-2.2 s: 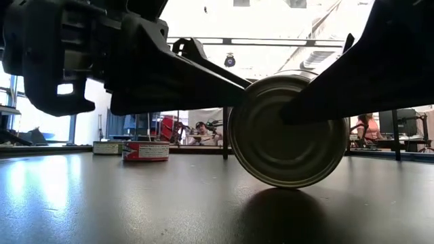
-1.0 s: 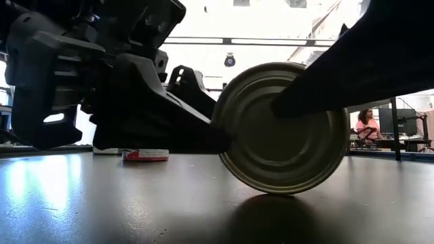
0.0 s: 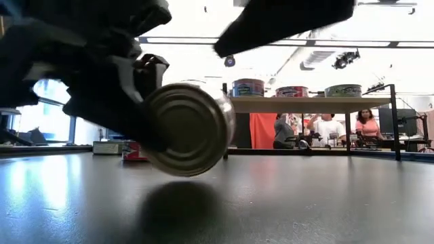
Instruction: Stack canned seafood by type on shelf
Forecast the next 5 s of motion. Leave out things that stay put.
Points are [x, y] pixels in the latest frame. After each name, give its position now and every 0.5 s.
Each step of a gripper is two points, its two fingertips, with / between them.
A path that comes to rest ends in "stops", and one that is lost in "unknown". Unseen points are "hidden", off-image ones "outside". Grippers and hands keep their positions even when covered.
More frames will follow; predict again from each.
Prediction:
blue Wild Planet can: [189, 129] [187, 129] [184, 129] [183, 130] [200, 123] [232, 105] [266, 61] [242, 37] [243, 67] [243, 81] [243, 85]
left gripper: [167, 148]/[180, 134] [171, 136]/[183, 125] [175, 126]/[184, 118] [174, 126]/[182, 118] [179, 127]/[186, 119] [172, 135]/[179, 125] [178, 121]/[184, 111] [211, 72]/[212, 69] [202, 66]/[203, 64] [198, 64]/[200, 62] [198, 62]/[199, 60]
right gripper: [218, 54]/[214, 47] [206, 72]/[203, 67] [195, 88]/[193, 84] [195, 87]/[189, 81] [204, 103]/[207, 98] [237, 97]/[239, 94] [272, 56]/[268, 54] [246, 35]/[243, 34] [250, 63]/[244, 61] [253, 76]/[246, 69] [256, 77]/[248, 65]

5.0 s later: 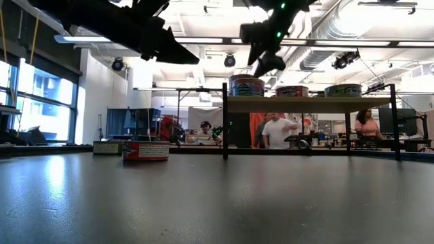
red tuna can: [146, 151] [146, 151] [183, 153] [222, 155] [232, 155] [232, 153] [234, 154] [236, 154] [246, 134] [259, 133] [279, 82]
left gripper: [198, 62]/[199, 60] [178, 89]/[180, 88] [180, 121]/[182, 113] [201, 136]/[212, 123] [211, 147]/[223, 136] [226, 144]/[231, 137] [226, 145]/[231, 138] [226, 147]/[231, 140] [238, 116]/[242, 111] [232, 104]/[236, 101] [215, 103]/[218, 100]
right gripper: [256, 77]/[248, 65] [248, 62]/[247, 60] [279, 94]/[264, 97] [283, 115]/[271, 107] [282, 118]/[268, 107] [278, 114]/[263, 102] [272, 133]/[258, 111] [266, 152]/[253, 121] [259, 147]/[257, 107] [266, 139]/[270, 113] [284, 81]/[284, 68]

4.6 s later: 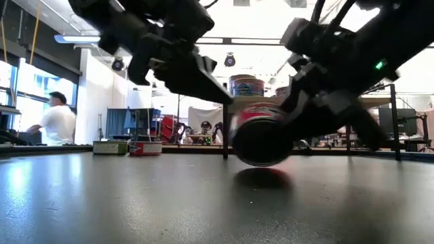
red tuna can: [261, 134] [283, 69] [287, 65] [284, 83] [285, 87] [286, 91] stops
left gripper: [229, 104]/[233, 101] [211, 103]/[214, 100] [204, 104]/[206, 100] [203, 103]/[205, 98] [203, 99]/[205, 94] [206, 93]/[208, 89] [200, 72]/[202, 68] [175, 43]/[177, 39] [139, 37]/[141, 33] [130, 68]/[133, 64] [126, 110]/[130, 107]
right gripper: [269, 138]/[273, 115] [288, 67]/[287, 57] [289, 64]/[287, 57] [285, 84]/[284, 75] [282, 82]/[281, 75] [278, 73]/[276, 70] [285, 81]/[282, 79] [279, 67]/[277, 65] [279, 61]/[276, 58] [289, 80]/[286, 77] [287, 94]/[285, 90]

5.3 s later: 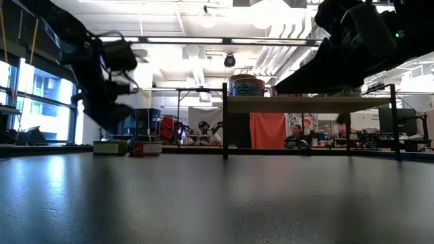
red tuna can: [146, 148] [163, 148] hidden hidden hidden [163, 148] stops
green seafood can: [110, 148] [129, 150] [147, 152] [165, 155] [172, 155] [189, 155] [204, 155] [209, 155] [217, 147] [227, 133] [228, 134]
left gripper: [113, 133]/[117, 131] [127, 138]/[131, 137] [141, 113]/[145, 110] [156, 87]/[160, 83] [146, 139]/[161, 132] [157, 137]/[176, 132] [186, 148]/[192, 141] [188, 150]/[196, 142] [199, 138]/[207, 130] [217, 113]/[223, 107] [228, 100]/[233, 95]
right gripper: [277, 92]/[274, 87] [277, 92]/[274, 87] [276, 92]/[274, 87] [276, 91]/[273, 87] [273, 87]/[270, 81] [273, 79]/[270, 74] [270, 68]/[266, 60] [260, 112]/[246, 95] [251, 134]/[234, 111] [245, 132]/[234, 106] [240, 139]/[240, 111]

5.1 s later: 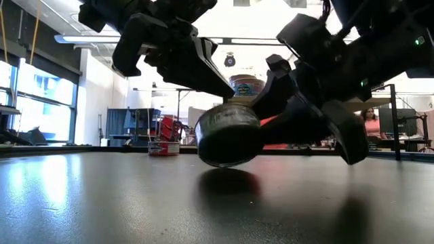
green seafood can: [229, 135] [263, 105] [320, 43] [325, 77] [327, 85] [328, 90] stops
left gripper: [231, 98]/[235, 93] [196, 86]/[200, 83] [196, 68]/[198, 63] [193, 67]/[195, 62] [193, 67]/[195, 62] [193, 67]/[195, 62] [192, 65]/[194, 60] [180, 71]/[183, 66] [165, 85]/[170, 81] outside outside
right gripper: [239, 141]/[241, 112] [270, 106]/[270, 84] [323, 38]/[321, 32] [324, 76]/[325, 69] [328, 83]/[327, 78] [326, 79]/[324, 76] [319, 80]/[317, 77] [325, 119]/[322, 115] [323, 155]/[321, 151] [298, 161]/[295, 156] [285, 163]/[283, 158]

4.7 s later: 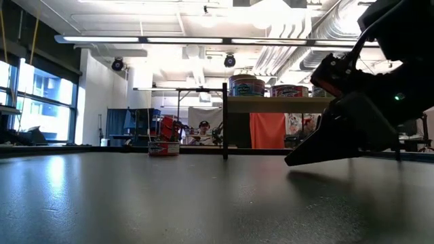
blue Wild Planet can: hidden hidden hidden [125, 150] [162, 150] [198, 150] [199, 140] [198, 134] [197, 133] [198, 134] [201, 134]
left gripper: outside outside outside [120, 91]/[125, 87] [153, 114]/[158, 108] [186, 136]/[192, 129] [191, 118]/[197, 113] [194, 103]/[200, 99] [197, 100]/[202, 94] [201, 95]/[206, 90] [197, 84]/[202, 80]
right gripper: [288, 164]/[285, 159] [284, 163]/[281, 157] [282, 159]/[279, 155] [277, 155]/[274, 151] [268, 137]/[265, 133] [259, 119]/[256, 115] [246, 114]/[238, 94] [247, 123]/[234, 94] [234, 136]/[224, 106] [221, 143]/[218, 113] [217, 145]/[219, 117]

